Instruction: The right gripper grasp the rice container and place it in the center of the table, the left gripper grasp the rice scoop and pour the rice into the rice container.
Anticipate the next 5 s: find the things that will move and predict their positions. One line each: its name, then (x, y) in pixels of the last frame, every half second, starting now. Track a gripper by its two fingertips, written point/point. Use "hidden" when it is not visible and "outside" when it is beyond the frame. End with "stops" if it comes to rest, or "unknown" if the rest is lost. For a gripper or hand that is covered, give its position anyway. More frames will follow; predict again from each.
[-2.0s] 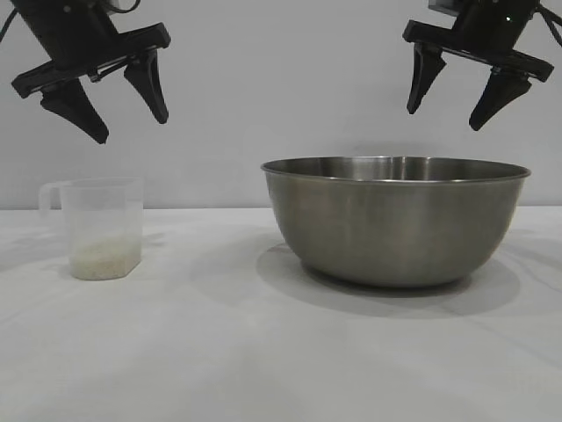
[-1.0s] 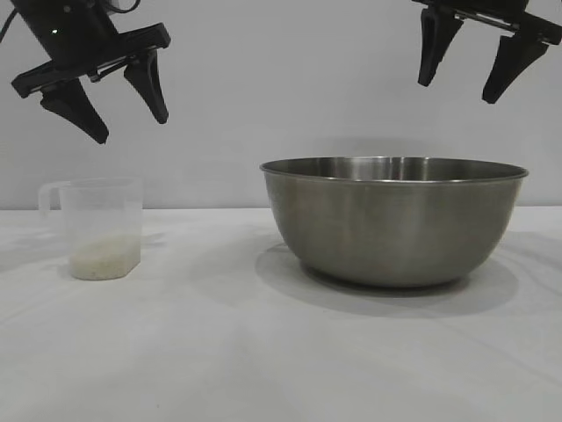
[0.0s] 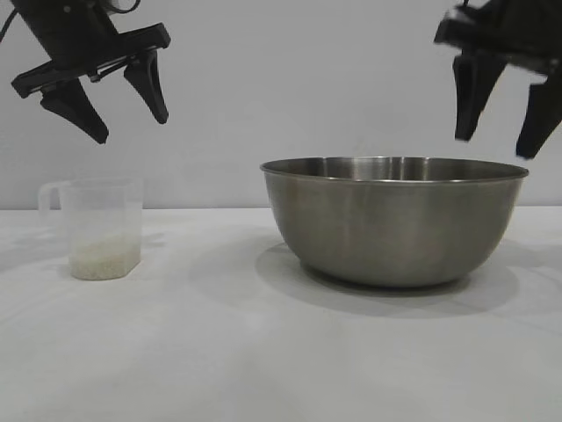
stainless steel bowl: (395, 218) (378, 220) (345, 223) (319, 225) stops
right gripper: (462, 138)/(524, 156) (452, 199)/(504, 215) (434, 214)/(472, 227) (395, 224)/(454, 240) (411, 153)/(486, 165) (469, 52)/(538, 61) outside outside outside outside outside

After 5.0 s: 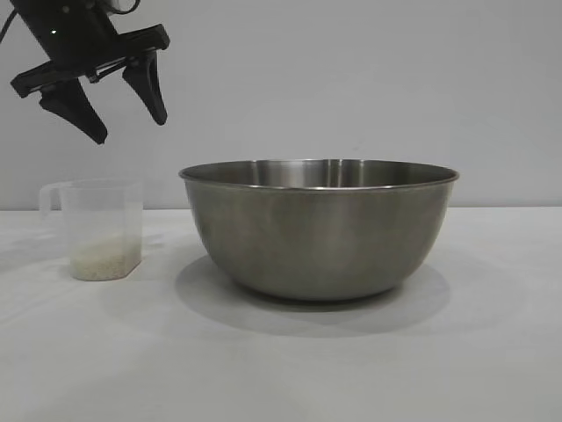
left gripper: (103, 141)/(162, 122) outside outside outside outside outside outside outside outside outside (44, 207)/(27, 172)

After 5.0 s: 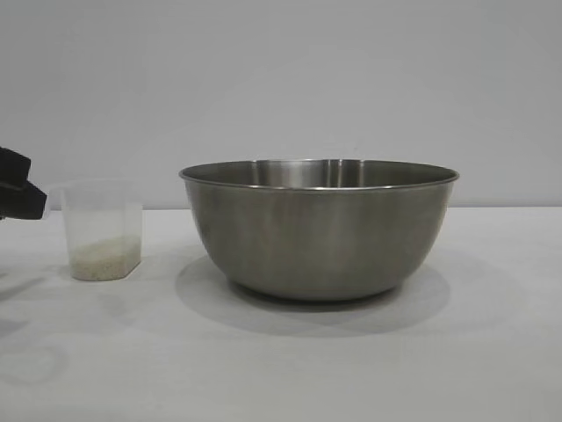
clear plastic rice scoop: (100, 227) (100, 227) (102, 216) (108, 182) (159, 94) (212, 40) (255, 50) (290, 62) (287, 71) (287, 78) (290, 74)
left gripper: (44, 207)/(27, 172) (56, 212)/(46, 183) (73, 198)/(70, 176) (85, 163)/(87, 143) (143, 68)/(148, 59) (204, 6)/(210, 2) (265, 8)/(268, 1) (315, 16)/(317, 3) (314, 27)/(317, 15) (320, 38)/(326, 26) (329, 38)/(336, 27)

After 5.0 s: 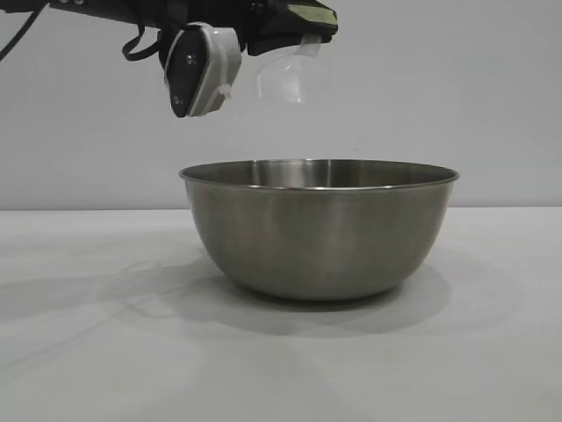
clear plastic rice scoop: (290, 74) (298, 71) (300, 48) (241, 63) (162, 124) (99, 181) (98, 222) stops
left gripper: (329, 38)/(336, 27) (328, 29)/(334, 17) (297, 9)/(305, 0) outside outside (101, 160)/(106, 158) (95, 204)/(99, 202) (58, 247)/(65, 225) (59, 165)/(41, 133) (44, 95)/(14, 30) (19, 62)/(0, 0)

